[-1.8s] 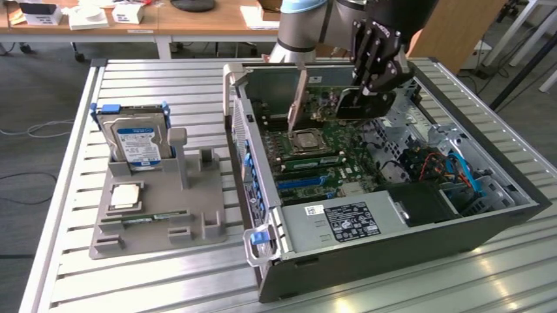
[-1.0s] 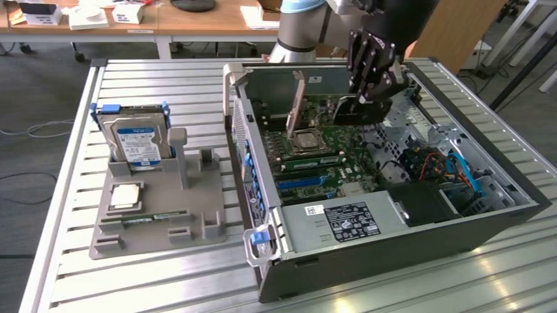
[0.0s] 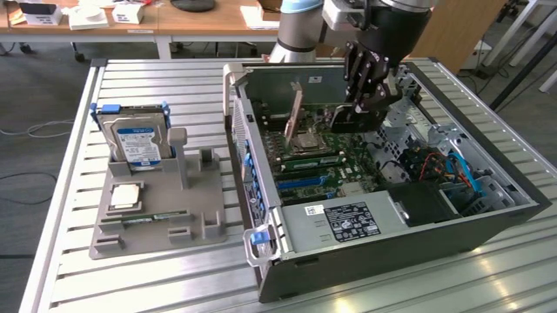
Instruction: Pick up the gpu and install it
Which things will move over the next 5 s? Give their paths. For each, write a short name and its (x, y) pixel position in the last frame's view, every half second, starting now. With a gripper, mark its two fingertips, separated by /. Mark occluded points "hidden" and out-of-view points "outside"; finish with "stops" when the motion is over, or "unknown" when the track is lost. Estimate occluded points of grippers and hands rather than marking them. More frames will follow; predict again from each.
graphics card with metal bracket: (332, 119) (331, 122) (329, 125) (328, 127) (327, 130) (326, 132) (325, 135) (324, 138) (323, 141) (322, 143) (320, 146)
black robot gripper: (359, 116)/(357, 110) (357, 119)/(355, 113) (356, 122)/(354, 116) (354, 125)/(353, 119) (353, 127)/(352, 121) (352, 130)/(350, 124) (350, 132)/(349, 126) (349, 136)/(348, 130) (347, 140)/(346, 134) (345, 142)/(344, 136) (344, 145)/(343, 139)

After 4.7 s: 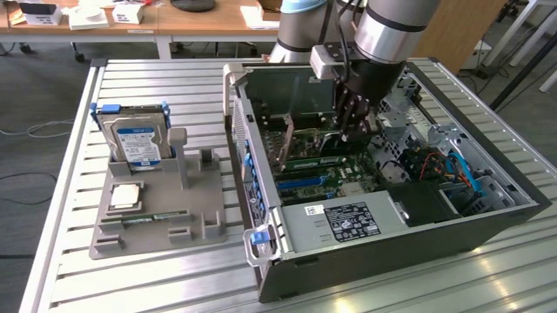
graphics card with metal bracket: (321, 144) (320, 146) (319, 149) (318, 151) (317, 152) (316, 152) (314, 154) (313, 155) (311, 156) stops
black robot gripper: (345, 143)/(344, 137) (343, 146)/(342, 140) (342, 149)/(341, 143) (341, 151)/(340, 145) (340, 152)/(339, 146) (339, 152)/(339, 146) (337, 154)/(336, 148) (335, 156)/(334, 150) (333, 157)/(332, 151) stops

